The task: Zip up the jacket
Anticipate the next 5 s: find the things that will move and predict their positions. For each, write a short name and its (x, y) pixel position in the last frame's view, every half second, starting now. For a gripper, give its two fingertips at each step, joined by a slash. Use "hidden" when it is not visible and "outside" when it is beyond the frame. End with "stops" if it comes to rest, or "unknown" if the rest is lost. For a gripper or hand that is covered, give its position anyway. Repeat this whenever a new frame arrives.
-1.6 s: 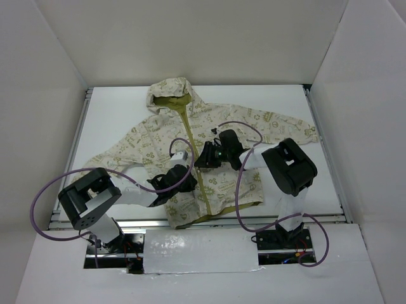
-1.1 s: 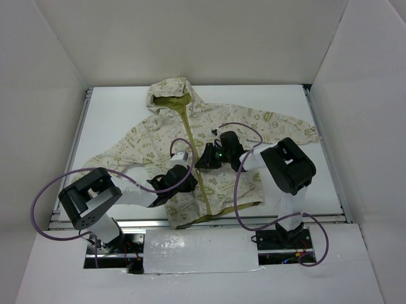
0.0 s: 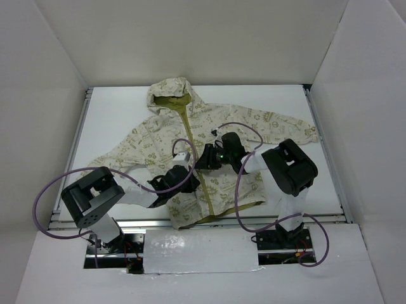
robot's left gripper: (198, 183)/(198, 183) (199, 184)/(199, 184) (198, 184)/(198, 184) (198, 185)/(198, 185) (198, 185)/(198, 185) (198, 185)/(198, 185) (198, 185)/(198, 185) (196, 186)/(196, 186) (196, 186)/(196, 186) (185, 187)/(196, 188) (179, 186)/(190, 186)
robot's right gripper: (194, 167)/(198, 167) (192, 163)/(197, 163) (192, 164)/(197, 164) (195, 171)/(198, 171) (194, 171)/(197, 172) (194, 171)/(197, 171) (198, 168)/(201, 168) (195, 174)/(197, 174) (196, 175)/(196, 175) (198, 169)/(198, 169) (196, 169)/(198, 169)

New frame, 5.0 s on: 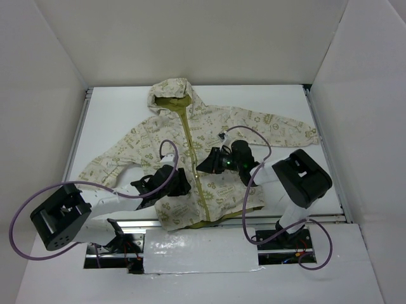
robot's left gripper: (180, 186)/(190, 186) (184, 187)/(194, 187) (190, 190)/(197, 190) (193, 192)/(193, 192) (194, 192)/(194, 192) (194, 192)/(194, 192) (194, 192)/(194, 192) (194, 192)/(194, 192) (194, 191)/(194, 191) (197, 193)/(197, 193) (200, 199)/(200, 199)
robot's right gripper: (196, 168)/(198, 168) (196, 181)/(199, 182) (196, 182)/(200, 183) (194, 182)/(197, 184) (193, 180)/(196, 183) (193, 179)/(195, 182) (195, 180)/(195, 181) (195, 179)/(195, 179) (195, 172)/(195, 172) (196, 158)/(196, 158) (190, 135)/(190, 135)

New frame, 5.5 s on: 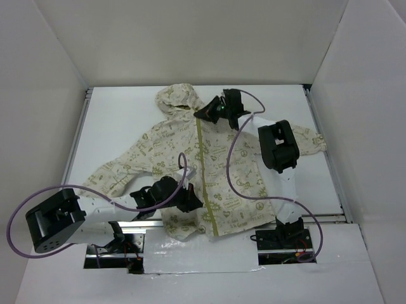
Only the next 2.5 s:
cream printed hooded jacket: (204, 162) (207, 158) (207, 151) stops
robot's left gripper: (202, 204)/(202, 204) (200, 193)/(200, 193) (190, 182)/(190, 182) (171, 185)/(190, 186) (122, 141)/(143, 129) (69, 163)/(94, 149)
robot's right gripper: (195, 115)/(195, 115) (197, 97)/(197, 97) (203, 82)/(203, 82) (210, 66)/(217, 73) (261, 104)/(279, 102) (295, 169)/(317, 172)

